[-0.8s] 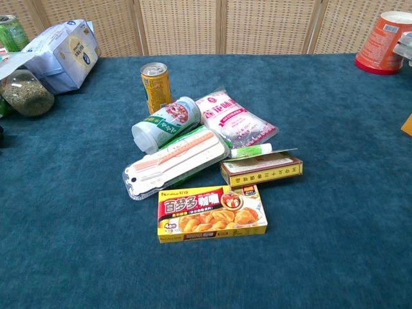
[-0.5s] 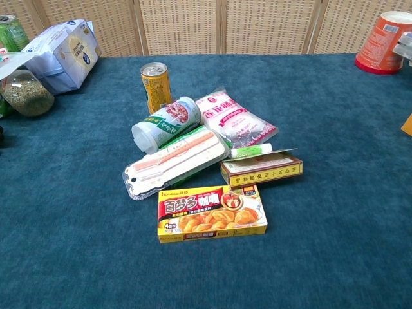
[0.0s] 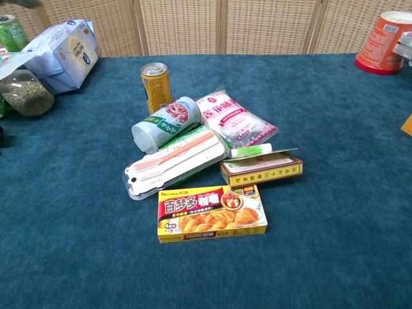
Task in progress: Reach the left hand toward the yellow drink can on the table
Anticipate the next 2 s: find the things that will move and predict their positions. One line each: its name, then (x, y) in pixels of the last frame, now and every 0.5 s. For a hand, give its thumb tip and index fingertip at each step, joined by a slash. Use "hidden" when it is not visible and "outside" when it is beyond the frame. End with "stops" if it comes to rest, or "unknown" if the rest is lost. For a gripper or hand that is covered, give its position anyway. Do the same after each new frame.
yellow drink can: (156, 89) (156, 89) (156, 89) (155, 88) (145, 30)
five-fingered robot hand: outside (116, 91)/(143, 35) (150, 107)/(176, 55) (164, 109)/(171, 88) (158, 59)/(164, 24)

